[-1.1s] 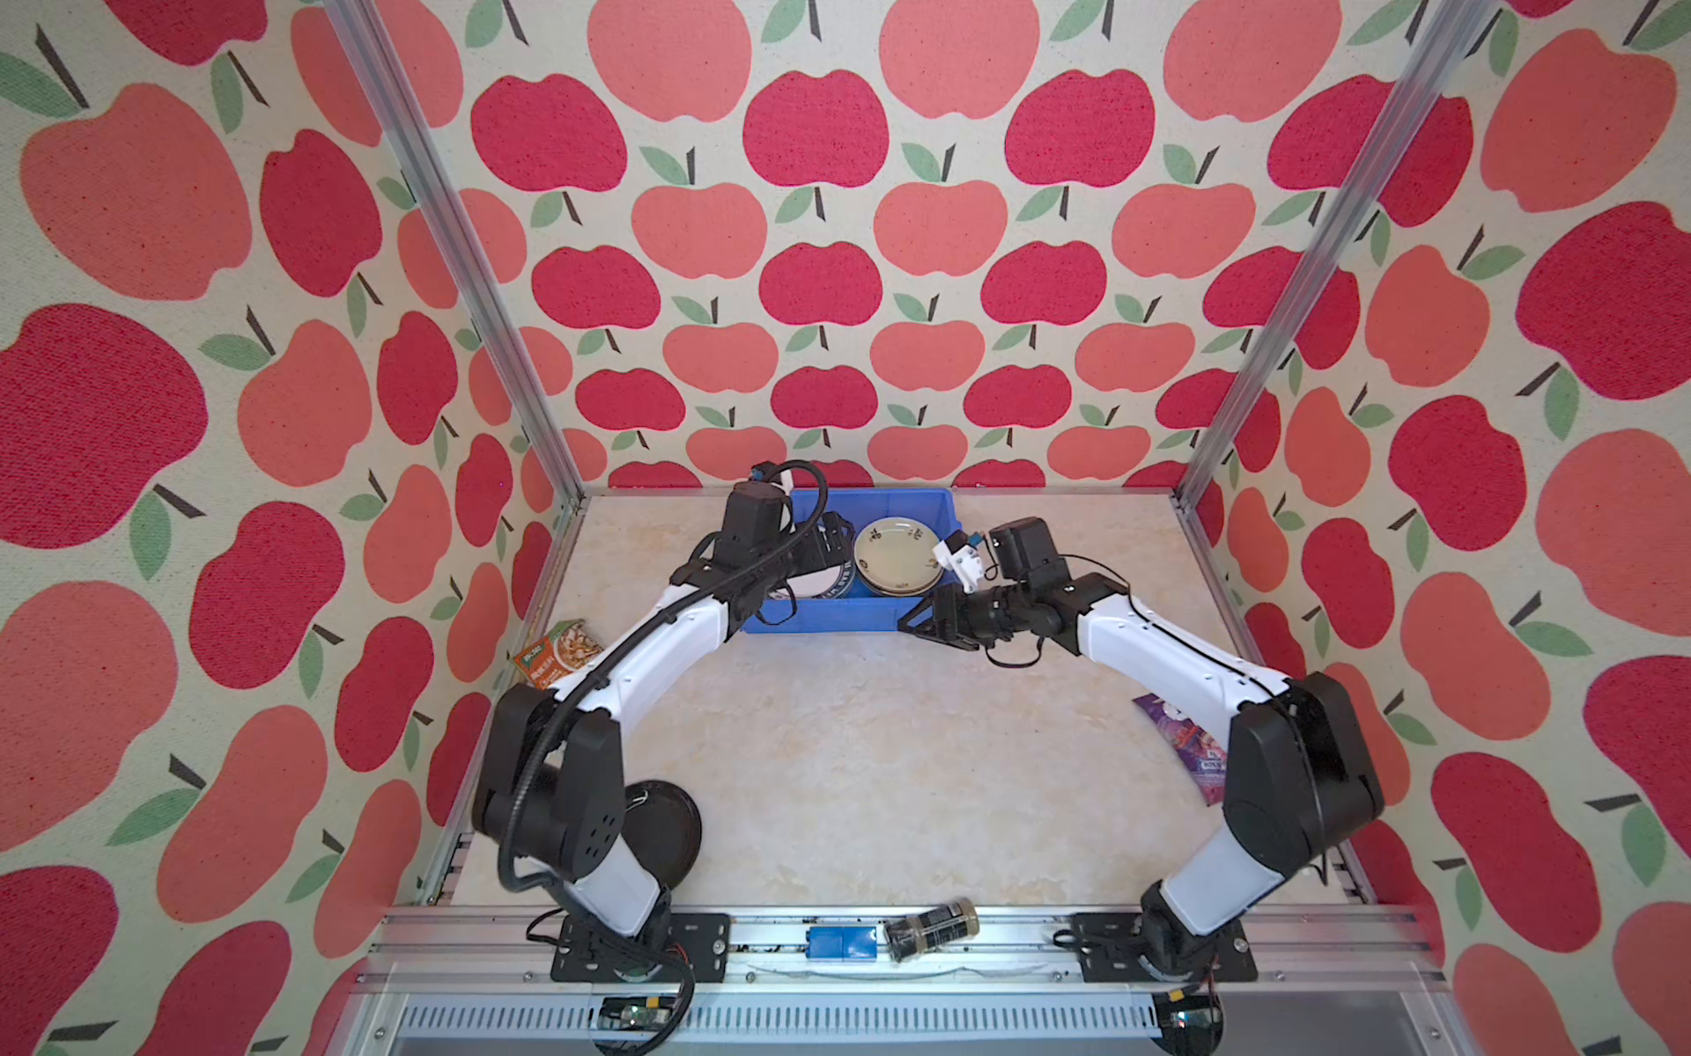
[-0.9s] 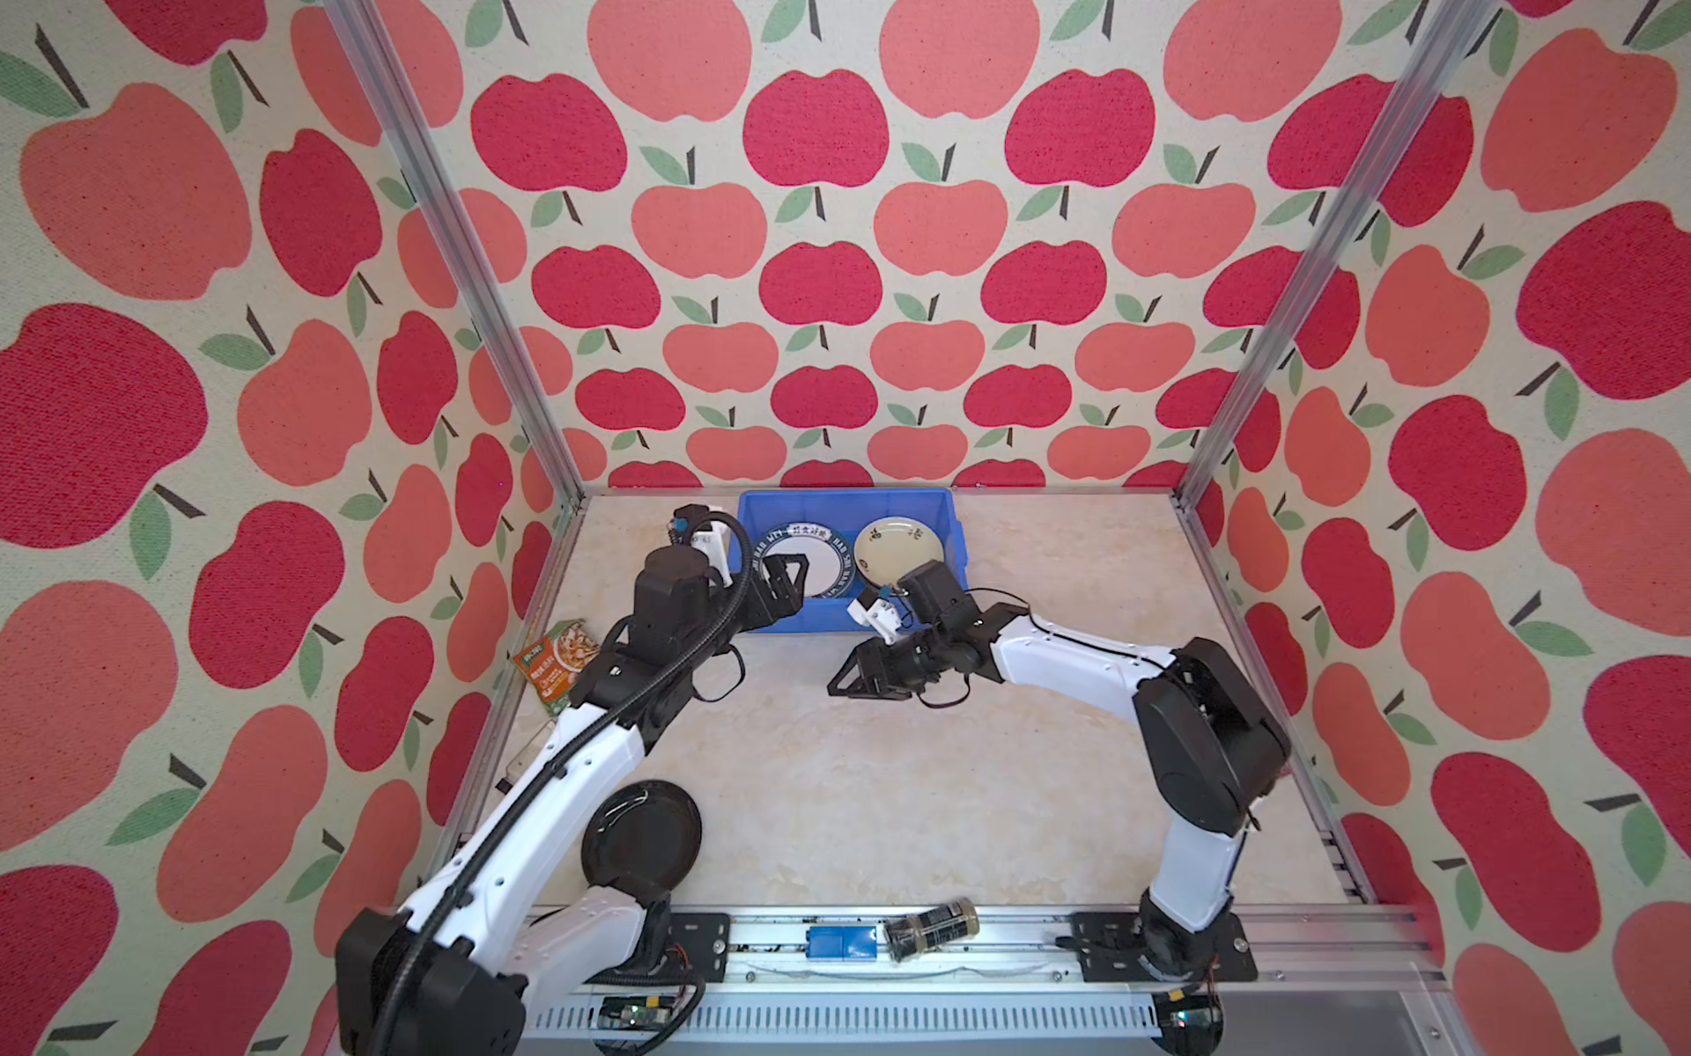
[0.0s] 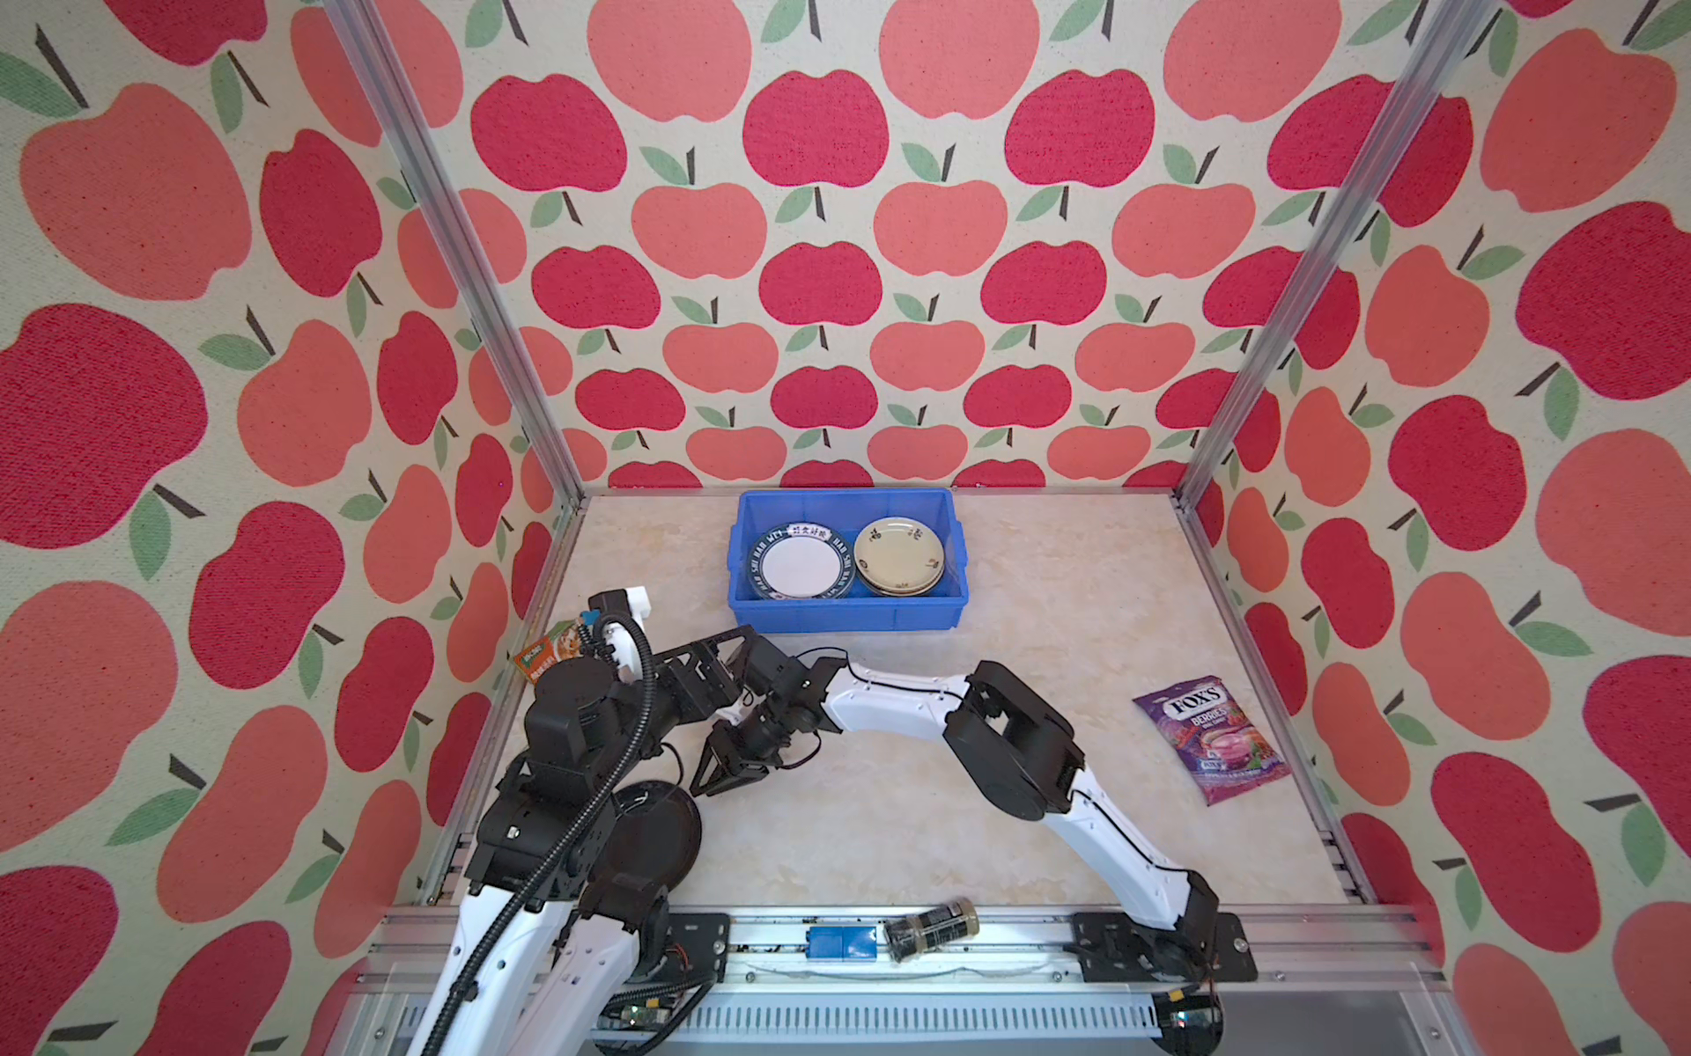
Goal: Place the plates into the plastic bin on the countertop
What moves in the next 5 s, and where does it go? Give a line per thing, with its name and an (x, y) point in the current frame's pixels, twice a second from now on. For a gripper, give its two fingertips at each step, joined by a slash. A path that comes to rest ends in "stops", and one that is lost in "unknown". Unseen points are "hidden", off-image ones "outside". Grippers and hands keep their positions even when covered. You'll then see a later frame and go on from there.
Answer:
black plate: (642, 837) (642, 837) (642, 837) (686, 818) (778, 734) (850, 623) (885, 550) (883, 544) (883, 541) (887, 537) (896, 539)
left gripper: (745, 634)/(740, 686) (749, 641)/(743, 691) (753, 647)/(744, 694) (758, 621)/(747, 669) (782, 560)/(769, 603) (808, 531)/(792, 564) (824, 530)/(807, 555) (831, 527)/(816, 550) (837, 528)/(826, 545) (846, 526)/(840, 540) (857, 526)/(854, 539)
right gripper: (692, 784)/(708, 795) (689, 793)/(705, 805) (688, 801)/(702, 813) (734, 780)/(745, 791) (827, 701)/(836, 711) (899, 610)/(906, 620) (931, 556)/(937, 567) (927, 553)/(932, 564) (925, 552)/(930, 562) (950, 550)/(959, 563) (990, 549)/(1004, 567)

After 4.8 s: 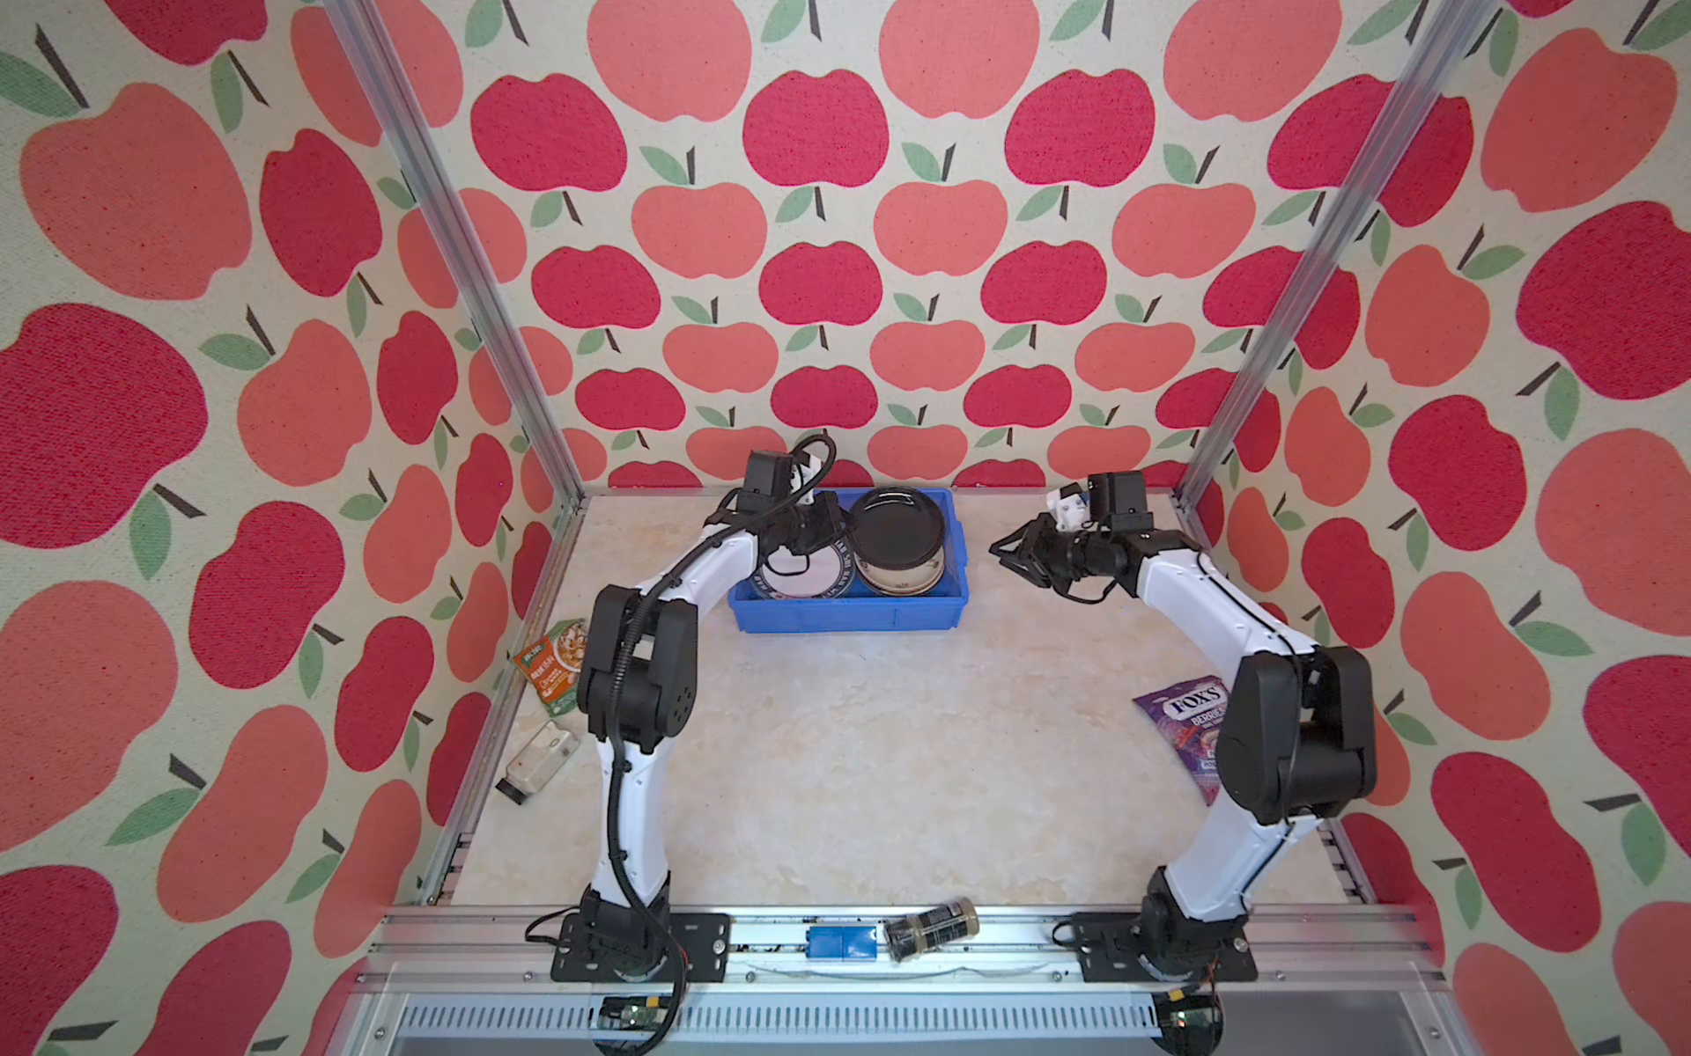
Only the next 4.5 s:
left gripper: (853, 520)/(851, 533) (861, 536)/(859, 546) (861, 536)/(859, 549) (868, 525)/(865, 544) (877, 521)/(872, 542) (875, 507)/(872, 531) (745, 602)/(779, 607) (658, 673)/(698, 673) (651, 645)/(688, 638) (650, 642)/(687, 634)
right gripper: (988, 546)/(1001, 565) (993, 552)/(1007, 570) (996, 549)/(1007, 568) (993, 547)/(1007, 568) (993, 550)/(1007, 570) (999, 546)/(1012, 568) (996, 560)/(1009, 602) (1009, 576)/(1017, 623) (1063, 641)/(1064, 681) (1077, 636)/(1075, 678)

